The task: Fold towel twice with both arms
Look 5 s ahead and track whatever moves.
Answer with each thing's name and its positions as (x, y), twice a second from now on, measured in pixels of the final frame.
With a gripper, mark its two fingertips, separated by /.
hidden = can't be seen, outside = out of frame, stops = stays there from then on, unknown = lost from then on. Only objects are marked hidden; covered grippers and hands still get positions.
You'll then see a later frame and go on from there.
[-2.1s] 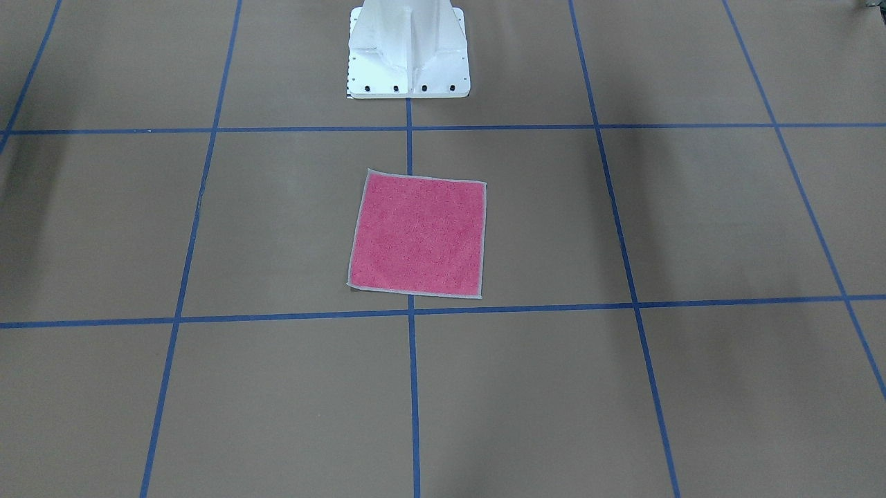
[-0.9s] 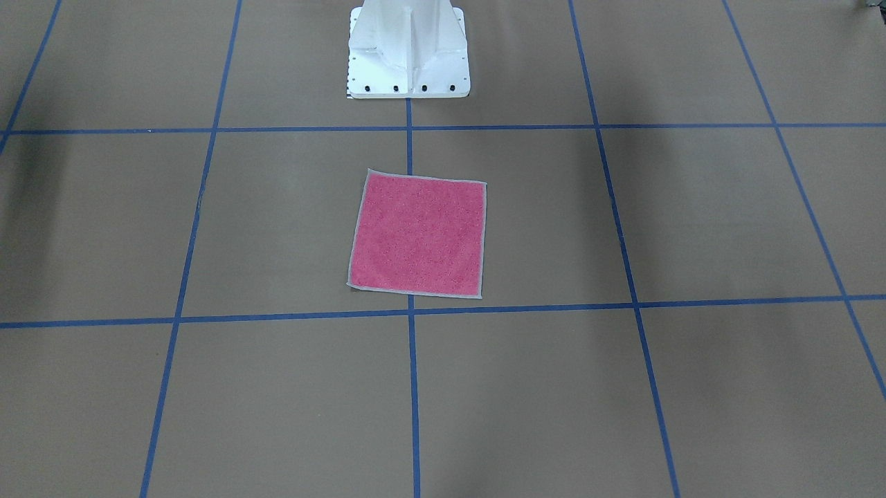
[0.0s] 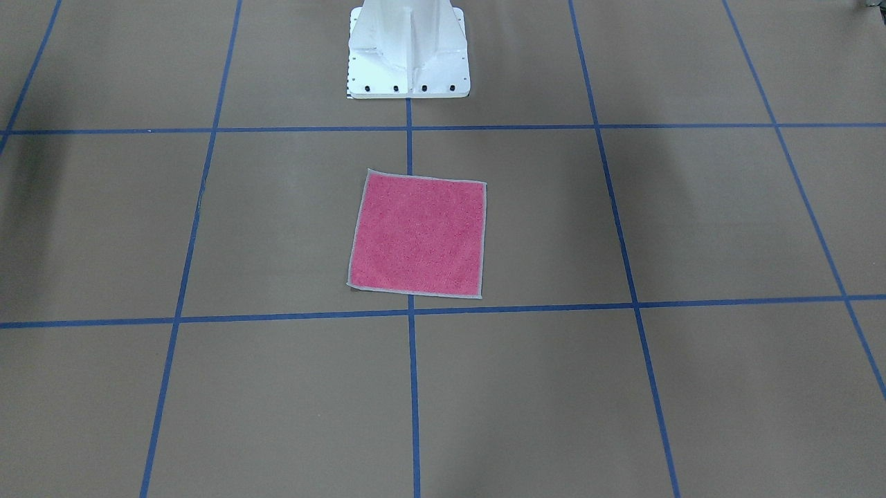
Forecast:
robot's left gripper: outside outside outside/(828, 209) (742, 235)/(692, 220) (634, 223)/(591, 213) (601, 218)/(560, 209) (585, 213)/(545, 204) (542, 203)/(502, 195) (528, 199)/(489, 190) stops
robot's right gripper: outside outside outside (54, 239)/(4, 249) (157, 222)/(116, 224) (237, 201)/(203, 196) (334, 179)/(299, 166) (372, 173)/(343, 159) (376, 178)/(354, 166) (379, 189)/(359, 178) (381, 189)/(363, 180)

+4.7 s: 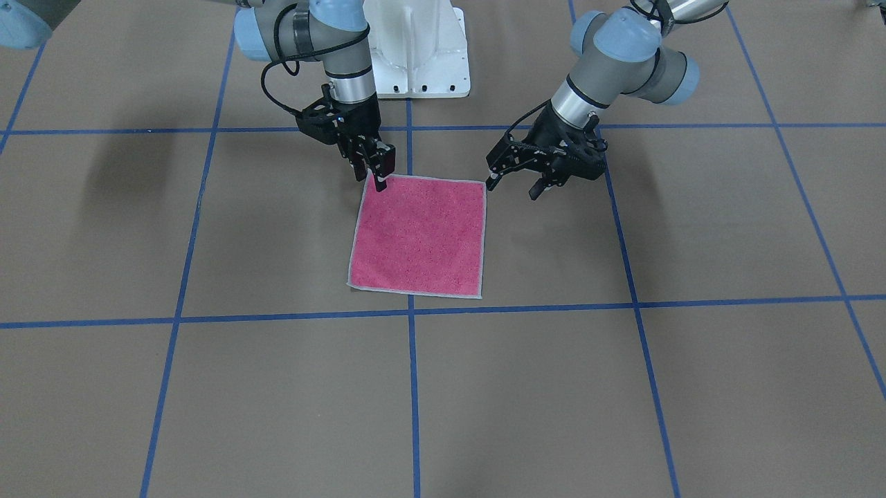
robot's left gripper: (528, 199)/(488, 190) (528, 199)/(489, 190) (530, 199)/(490, 190) (530, 199)/(490, 191) (527, 198)/(488, 190) (507, 190)/(475, 184) (495, 184)/(467, 180) (488, 187)/(463, 183) (487, 187)/(463, 183) (485, 189)/(462, 185) (479, 190)/(460, 187)

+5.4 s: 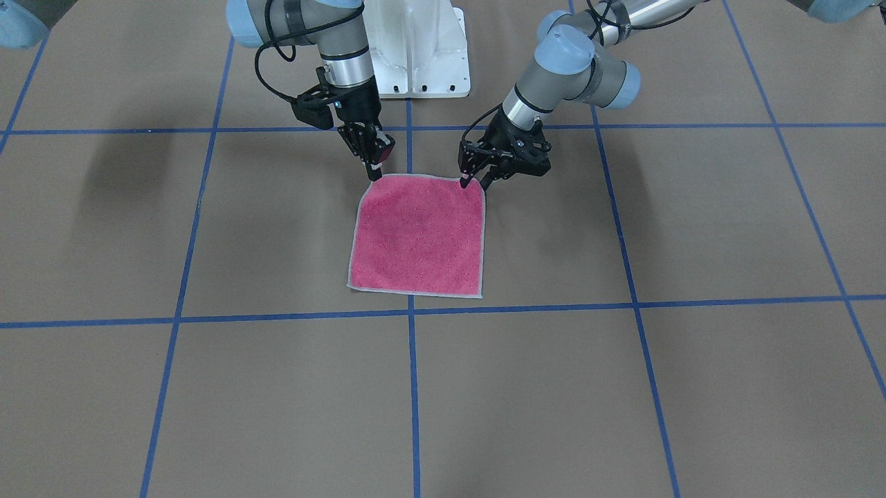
robot's left gripper: (478, 190)/(460, 187) (477, 186)/(459, 183) (471, 181)/(453, 177) (469, 181)/(453, 177) (470, 182)/(460, 180) (468, 182)/(464, 181) (466, 182)/(466, 181) (465, 176)/(464, 175) (464, 169)/(463, 169) (474, 186)/(473, 186) (472, 212)/(471, 212)
robot's right gripper: (376, 180)/(376, 180) (375, 180)/(375, 180) (375, 180)/(375, 180) (375, 181)/(375, 181) (375, 180)/(375, 180) (375, 181)/(375, 181) (371, 180)/(371, 180) (364, 168)/(364, 168) (365, 162)/(365, 162) (346, 194)/(346, 194) (337, 210)/(337, 210)

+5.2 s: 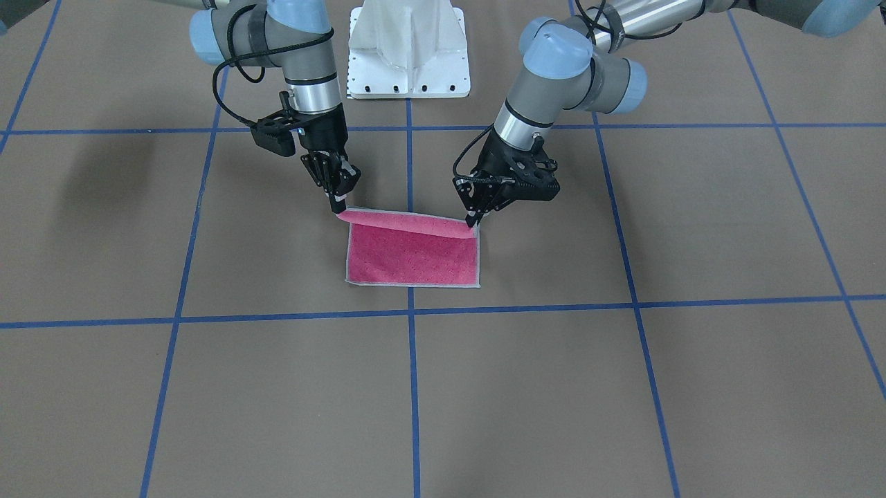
robot's left gripper: (470, 226)/(469, 226) (474, 241)/(474, 241) (476, 246)/(475, 246) (476, 250)/(475, 250) (471, 254)/(471, 254) (470, 258)/(469, 258) (483, 261)/(466, 263) (504, 261)/(460, 264) (499, 256)/(455, 256) (496, 244)/(459, 245) (480, 235)/(456, 237)
robot's right gripper: (339, 212)/(339, 212) (339, 218)/(339, 218) (342, 232)/(342, 232) (343, 235)/(343, 235) (345, 238)/(345, 238) (348, 243)/(348, 243) (354, 249)/(347, 246) (363, 258)/(329, 245) (324, 275)/(279, 262) (263, 293)/(213, 283) (249, 297)/(197, 287)

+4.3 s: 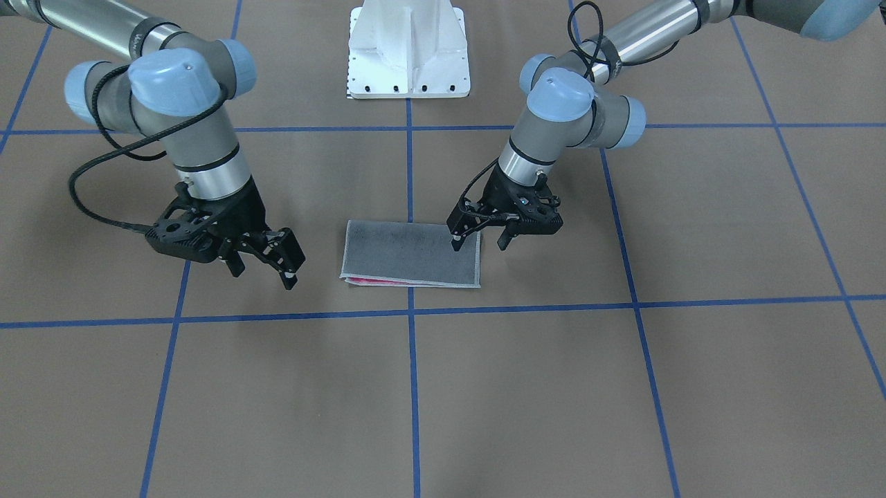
pink and grey towel: (411, 255) (411, 254) (411, 254) (411, 253) (411, 253) (411, 253) (419, 252) (428, 250) (437, 248) (433, 247) (425, 247)
robot's left gripper: (498, 249)/(456, 250) (489, 238)/(456, 240) (477, 233)/(457, 235) (481, 230)/(461, 231) (479, 230)/(463, 231) (477, 230)/(464, 231) (476, 231)/(465, 232) (473, 232)/(471, 232) (494, 226)/(494, 226) (494, 226)/(493, 226) (451, 222)/(450, 222)
robot's right gripper: (289, 286)/(240, 274) (252, 296)/(201, 286) stops

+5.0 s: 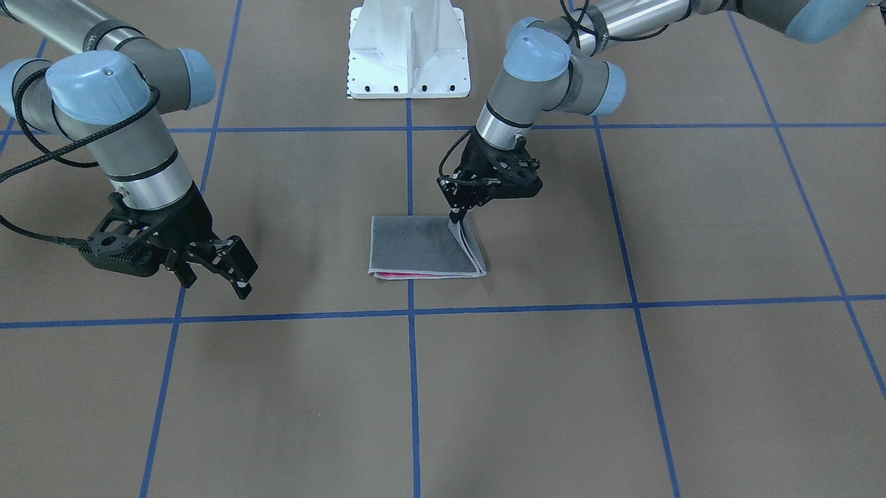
pink and grey towel: (426, 246) (411, 252) (395, 257) (388, 260) (384, 263) (381, 265) stops
robot's left gripper: (454, 223)/(453, 223) (417, 220)/(416, 220) (396, 222)/(395, 222) (387, 227)/(386, 227) (375, 233)/(374, 233) (353, 247)/(352, 247) (345, 250)/(344, 250) (346, 250)/(333, 251) (363, 242)/(315, 245) (452, 229)/(396, 226) (672, 226)/(611, 214)
robot's right gripper: (245, 294)/(194, 284) (244, 295)/(193, 284) (244, 295)/(193, 284) (244, 295)/(194, 284) (245, 295)/(195, 284) (245, 295)/(195, 284) (245, 295)/(195, 285) (245, 295)/(194, 285) (240, 296)/(189, 286) (148, 297)/(90, 293) outside

